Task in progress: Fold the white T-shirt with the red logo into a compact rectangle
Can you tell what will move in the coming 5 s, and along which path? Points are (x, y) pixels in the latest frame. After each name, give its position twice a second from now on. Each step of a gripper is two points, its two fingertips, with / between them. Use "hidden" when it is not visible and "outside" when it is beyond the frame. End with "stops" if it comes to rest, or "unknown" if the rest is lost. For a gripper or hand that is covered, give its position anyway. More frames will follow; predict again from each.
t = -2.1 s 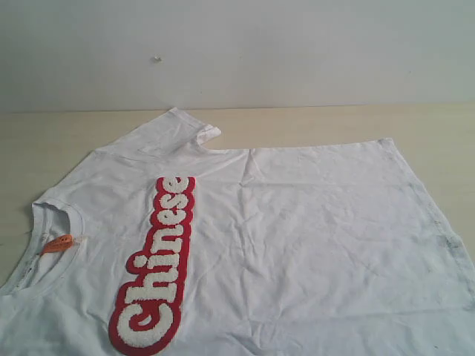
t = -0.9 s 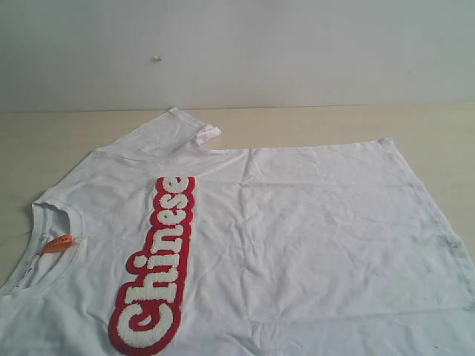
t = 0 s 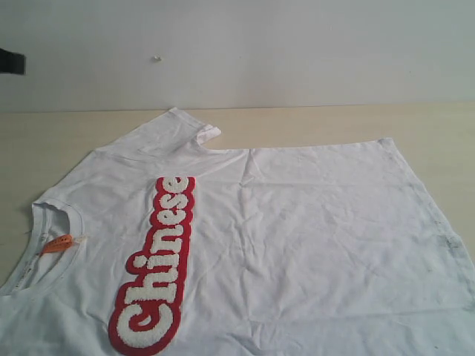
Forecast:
robot's left gripper: outside (82, 162)/(82, 162) (54, 204)/(48, 230) (38, 219)/(15, 266) (41, 222)/(22, 271) (35, 218)/(19, 267) (33, 214)/(13, 265) (50, 238)/(30, 287) stops
robot's right gripper: outside (401, 94)/(401, 94) (420, 187)/(425, 163) (444, 239)/(439, 194) (454, 264)/(441, 218) (458, 258)/(442, 212) (457, 257)/(440, 212) (449, 271)/(434, 226) (458, 253)/(449, 208) (448, 263)/(436, 218) (448, 269)/(436, 225)

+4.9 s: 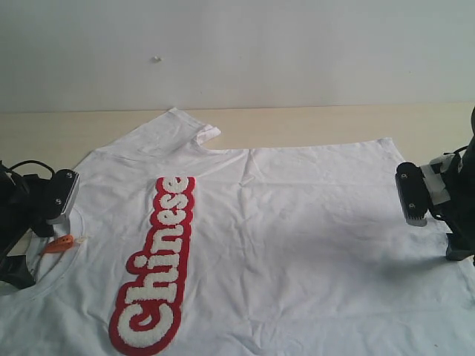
robot's right gripper: (448, 267)/(436, 223) (446, 270)/(432, 226) (447, 273)/(431, 231) (449, 274)/(439, 250) (444, 265)/(432, 226) (429, 250)/(419, 204) (428, 258)/(422, 224) (433, 260)/(415, 212) (431, 266)/(417, 231) (432, 268)/(418, 234) (432, 269)/(418, 235)

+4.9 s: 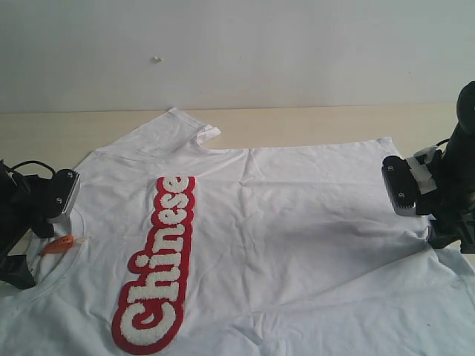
white T-shirt with red logo: (237, 247) (237, 247) (236, 248) (235, 247) (232, 246) (215, 237) (200, 190) (196, 134) (200, 100) (190, 136) (181, 166)
robot's left gripper: (51, 243)/(31, 291) (51, 243)/(31, 291) (51, 243)/(31, 291) (51, 243)/(31, 291) (51, 247)/(33, 288) (40, 257)/(39, 261) outside outside outside outside outside
robot's right gripper: (431, 268)/(418, 234) (432, 265)/(431, 262) (421, 246)/(420, 244) (414, 177)/(414, 175) (416, 182)/(416, 180) (420, 188)/(420, 186) (440, 123)/(439, 121) (433, 67)/(433, 64) (447, 5)/(448, 2) (432, 5)/(433, 2) (414, 78)/(415, 76)

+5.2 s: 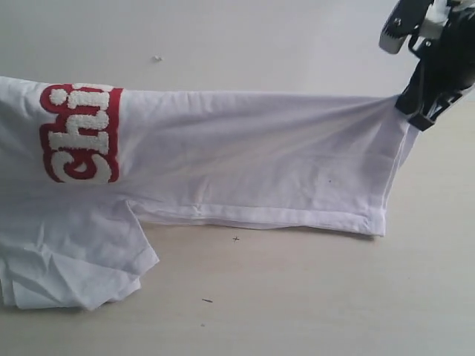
white T-shirt with red logo: (178, 171) (178, 180) (179, 167) (178, 169) (177, 173) (177, 174) (178, 176) (179, 176) (179, 179) (176, 185) (173, 191)
robot's left gripper: outside outside (9, 114)/(13, 119) outside/(29, 122) outside/(26, 118) outside/(28, 113) (5, 101)/(46, 102) (88, 218)/(95, 225) (64, 281)/(65, 282) (100, 213)/(100, 213) (98, 252)/(98, 252)
robot's right gripper: (400, 108)/(401, 106) (367, 115)/(368, 113) (359, 110)/(362, 107) (346, 95)/(371, 87) (352, 68)/(366, 68) (328, 159)/(329, 159) (332, 162)/(333, 162) (333, 163)/(333, 162) (335, 165)/(335, 165) stops

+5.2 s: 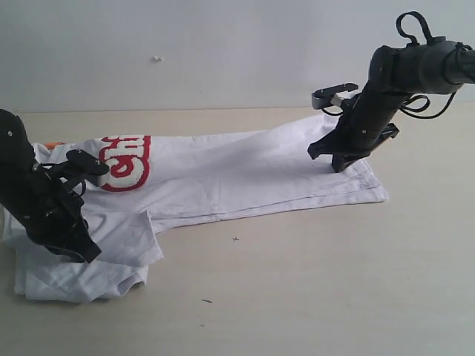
white T-shirt with red logo: (172, 194) (175, 229) (171, 242) (168, 241) (166, 231) (161, 226) (160, 225) (162, 215) (163, 209) (163, 209) (168, 208)
robot's left gripper: (83, 268)/(84, 269) (66, 324)/(66, 324) (57, 305)/(58, 305) (54, 226)/(57, 228) (70, 208)/(78, 210) (84, 141)/(91, 143) (105, 186)/(105, 186) (90, 196)/(90, 197) (88, 198)/(88, 198) (67, 229)/(67, 230) (94, 274)/(97, 280)
robot's right gripper: (337, 172)/(337, 172) (344, 188)/(344, 187) (342, 194)/(342, 194) (342, 193)/(342, 193) (341, 190)/(341, 189) (341, 179)/(342, 179) (320, 142)/(320, 142) (349, 164)/(349, 164) (347, 150)/(347, 149) (333, 179)/(334, 178) (342, 177)/(343, 177)

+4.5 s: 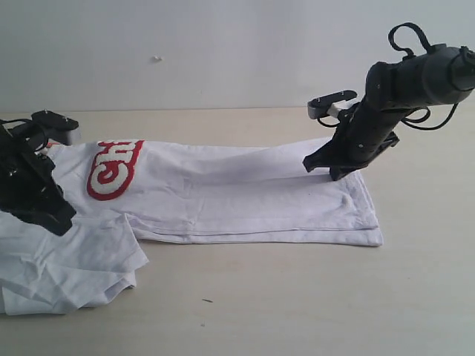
white T-shirt with red logo: (163, 209) (168, 208) (169, 208) (169, 210) (173, 209) (191, 197) (194, 194) stops
robot's left gripper: (67, 229)/(67, 230) (94, 274)/(97, 280) (113, 267)/(130, 300) (103, 290)/(105, 295) (102, 249)/(102, 254) (136, 154)/(133, 158) (151, 146)/(135, 173) (136, 161)/(136, 162) (107, 151)/(108, 151) (178, 116)/(178, 116) (82, 106)/(83, 106)

